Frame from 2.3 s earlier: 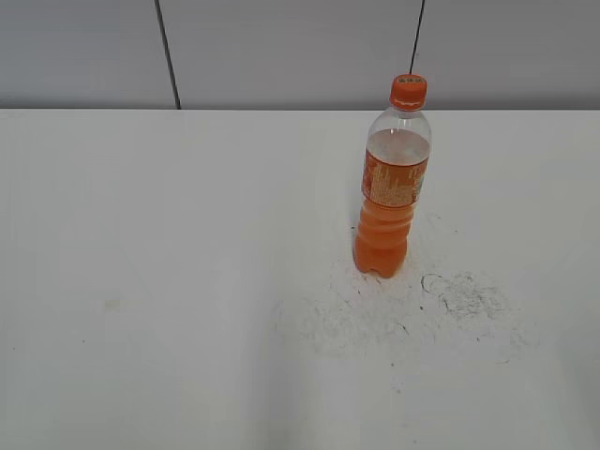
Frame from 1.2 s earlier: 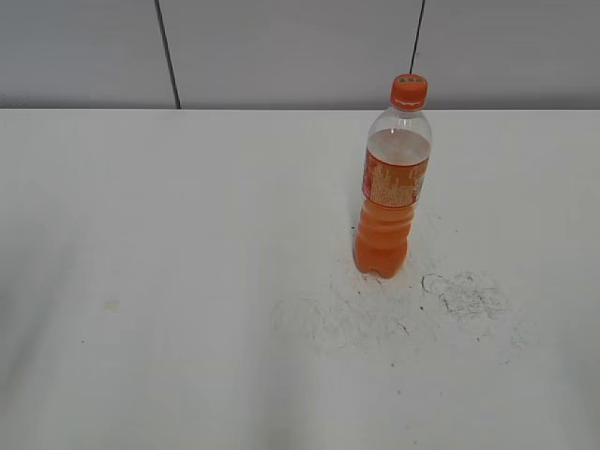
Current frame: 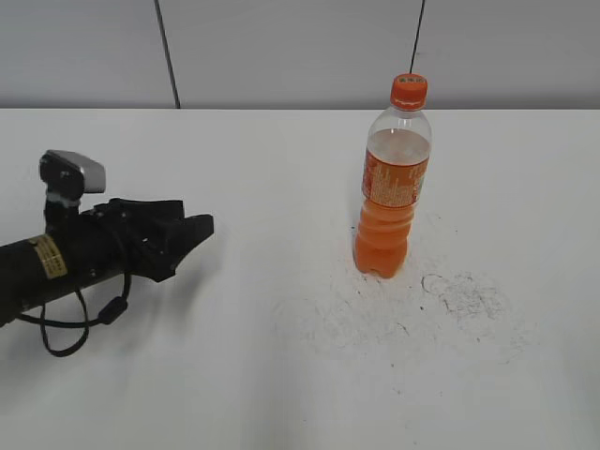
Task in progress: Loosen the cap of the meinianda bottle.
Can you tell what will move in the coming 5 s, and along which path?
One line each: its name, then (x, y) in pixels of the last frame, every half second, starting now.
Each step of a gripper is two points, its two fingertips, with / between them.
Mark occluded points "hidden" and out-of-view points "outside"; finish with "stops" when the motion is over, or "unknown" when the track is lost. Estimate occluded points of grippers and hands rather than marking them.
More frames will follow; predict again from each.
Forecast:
orange soda bottle: (393, 183) (393, 183) (393, 183) (394, 182) (399, 183) (407, 185) (416, 188) (424, 190) (425, 191) (425, 193) (434, 207)
orange bottle cap: (409, 89) (409, 89) (409, 89) (410, 89) (416, 90) (426, 92) (435, 94) (444, 97) (445, 97) (445, 99) (455, 113)
robot's left gripper: (188, 201)/(213, 217) (266, 181)/(282, 208) (342, 213)/(352, 248) (375, 213)/(385, 249) (393, 217)/(402, 254) (411, 221)/(420, 258) (415, 223)/(426, 262) (423, 226)/(437, 268) (431, 230)/(447, 269) (431, 232)/(446, 266) (442, 246)/(452, 283)

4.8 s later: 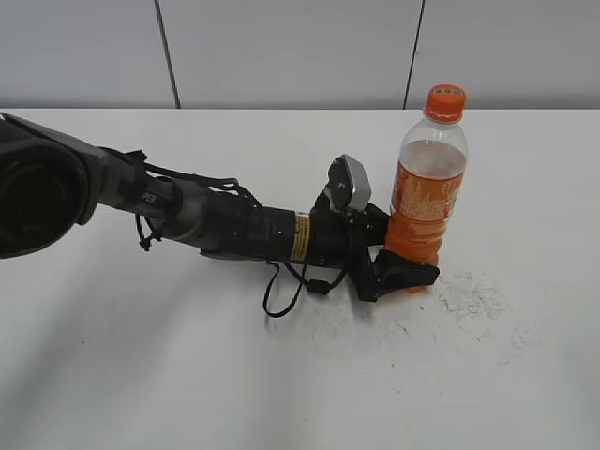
orange soda bottle: (426, 195) (445, 223) stops
orange bottle cap: (445, 101) (469, 128) (469, 123) (471, 123) stops
robot's left gripper: (435, 236)/(448, 271) (454, 264)/(462, 304) stops
robot's right gripper: outside outside outside (511, 99)/(553, 100) (455, 62)/(501, 63) (456, 88)/(501, 86) (450, 140)/(494, 137) (453, 135)/(488, 133) (459, 123)/(481, 121) (456, 122)/(486, 119) (454, 127)/(484, 124)

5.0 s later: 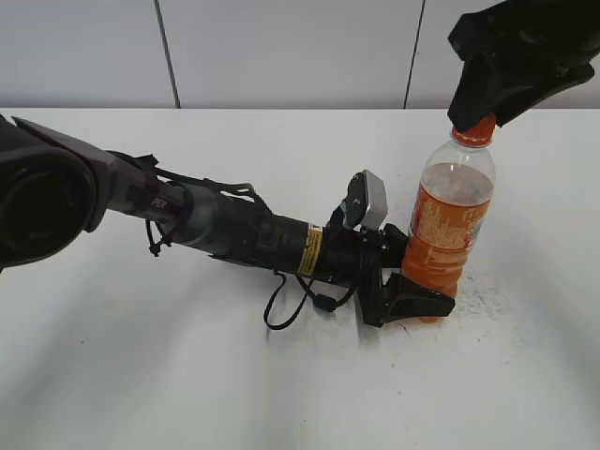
robot's right gripper: (454, 127)/(484, 124) (460, 130)/(479, 122) (466, 134)/(474, 118) (449, 127)/(499, 126) (462, 130)/(482, 123) (464, 139)/(482, 114) (455, 122)/(487, 122) (464, 130)/(475, 115) (438, 119)/(486, 109) (455, 125)/(482, 125) (462, 133)/(469, 116)

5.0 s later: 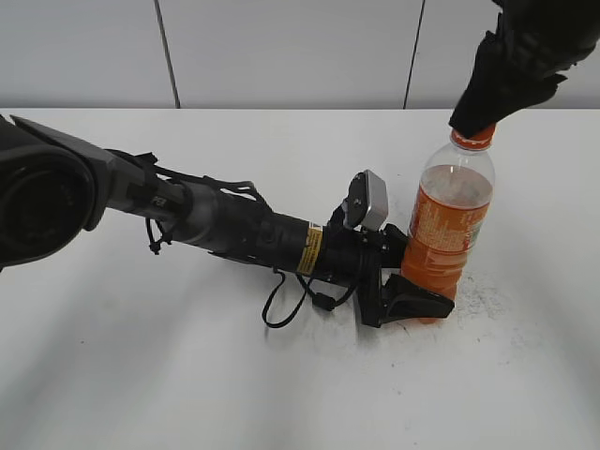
robot's right gripper: (462, 133)/(471, 117) (434, 122)/(471, 107) (457, 125)/(486, 126) (464, 134)/(473, 117) (443, 135)/(486, 117) (455, 127)/(480, 126) (460, 136)/(466, 119) (440, 125)/(485, 113) (454, 127)/(480, 127) (460, 137)/(466, 119) (463, 133)/(468, 114)

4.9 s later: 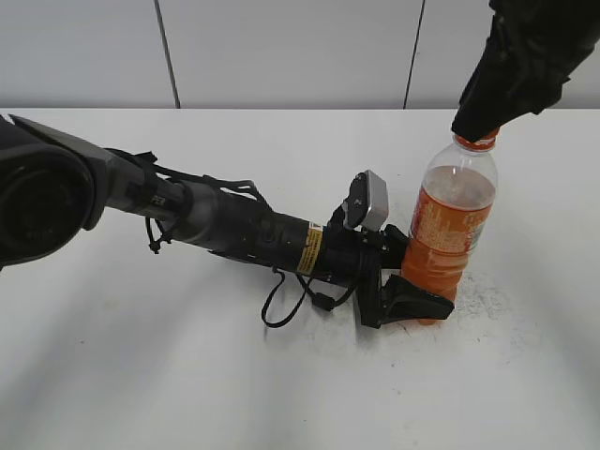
orange bottle cap: (476, 127) (482, 121) (526, 94) (545, 168) (552, 277) (548, 309) (542, 318) (539, 323) stops
robot's left gripper: (455, 272)/(462, 313) (456, 273)/(462, 313) (456, 273)/(461, 313) (455, 274)/(461, 314) (456, 274)/(461, 314) (456, 274)/(461, 315) (450, 276)/(454, 319) (416, 276)/(416, 321) (356, 227)/(360, 264) (311, 141)/(331, 170) (193, 133)/(231, 159)
robot's right gripper: (462, 134)/(467, 116) (462, 132)/(469, 114) (484, 100)/(500, 87) (595, 175)/outside (541, 297)/(565, 295) (519, 309)/(550, 308) (513, 301)/(557, 301) (514, 297)/(558, 297) (514, 297)/(559, 297) (534, 275)/(581, 275) (562, 303)/outside

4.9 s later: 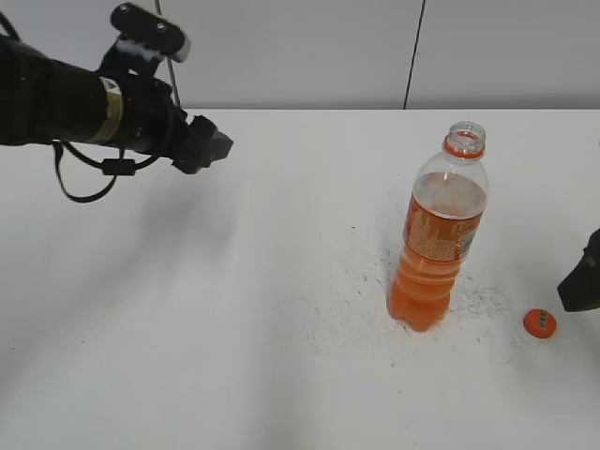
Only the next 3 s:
robot's left gripper: (210, 130)/(246, 155) (75, 166)/(130, 185) outside/(47, 275) outside outside stops
robot's right gripper: (560, 303)/outside (589, 310)/outside outside outside stops

